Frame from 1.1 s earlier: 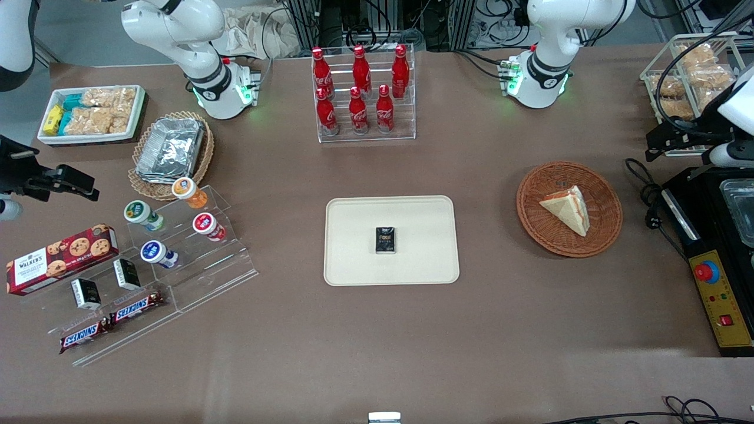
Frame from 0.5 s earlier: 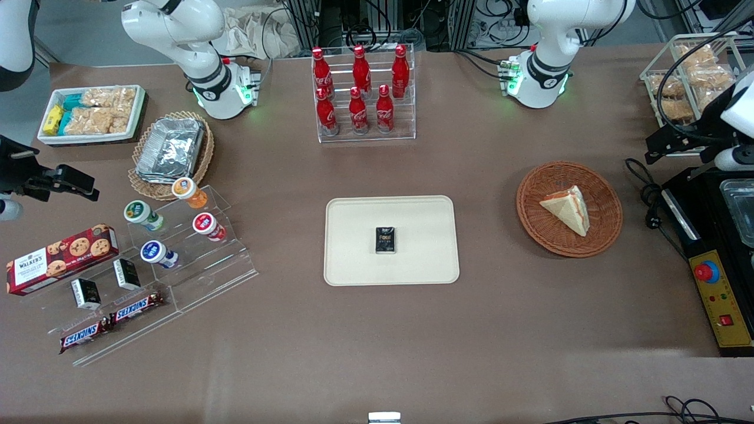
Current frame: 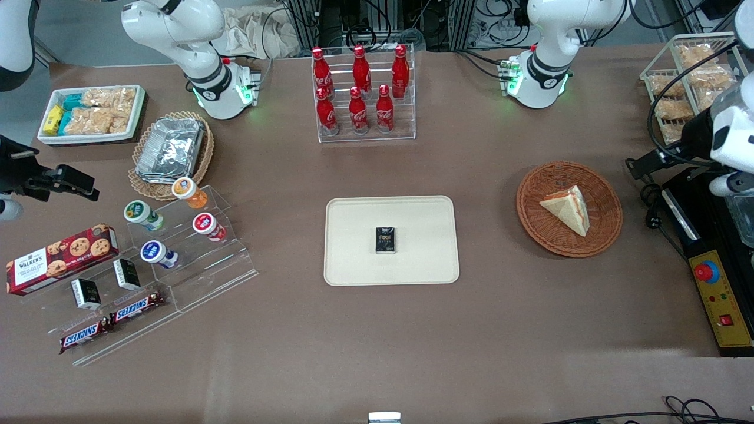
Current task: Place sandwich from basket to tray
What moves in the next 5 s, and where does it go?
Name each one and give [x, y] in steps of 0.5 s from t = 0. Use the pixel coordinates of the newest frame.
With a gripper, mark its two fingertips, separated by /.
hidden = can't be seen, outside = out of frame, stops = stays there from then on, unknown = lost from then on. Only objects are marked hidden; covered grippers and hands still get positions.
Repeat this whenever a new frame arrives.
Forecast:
triangular sandwich: [568, 208] [568, 208] [568, 208] [568, 208] [568, 208] [579, 204] [606, 194] [632, 184] [622, 173] [576, 187] [518, 211]
right gripper: [628, 164]/[634, 178] [604, 193]/[610, 201] [581, 197]/[588, 204] [565, 204]/[573, 212] [560, 209]/[567, 217] [572, 204]/[579, 212] [598, 191]/[605, 200] [624, 177]/[631, 188] [614, 156]/[618, 169] [568, 171]/[574, 182] [511, 201]/[519, 209]

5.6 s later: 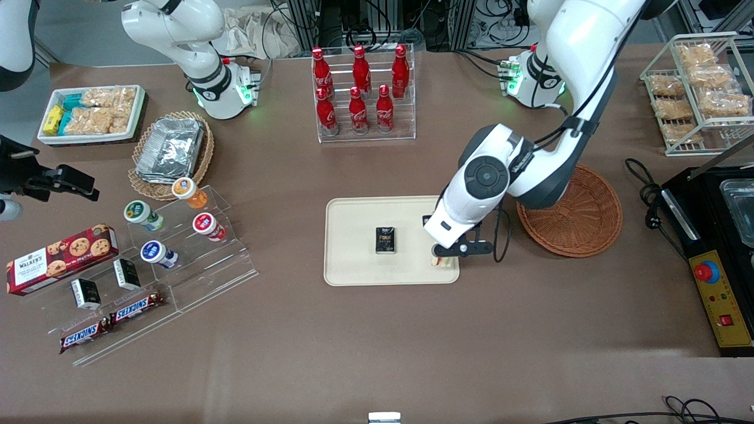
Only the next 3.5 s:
right gripper: [437, 240]/[449, 243] [434, 241]/[446, 243] [431, 241]/[443, 244] [427, 240]/[444, 244] [421, 238]/[447, 243] [428, 234]/[454, 240] [471, 212]/[487, 222] [552, 162]/[561, 178]

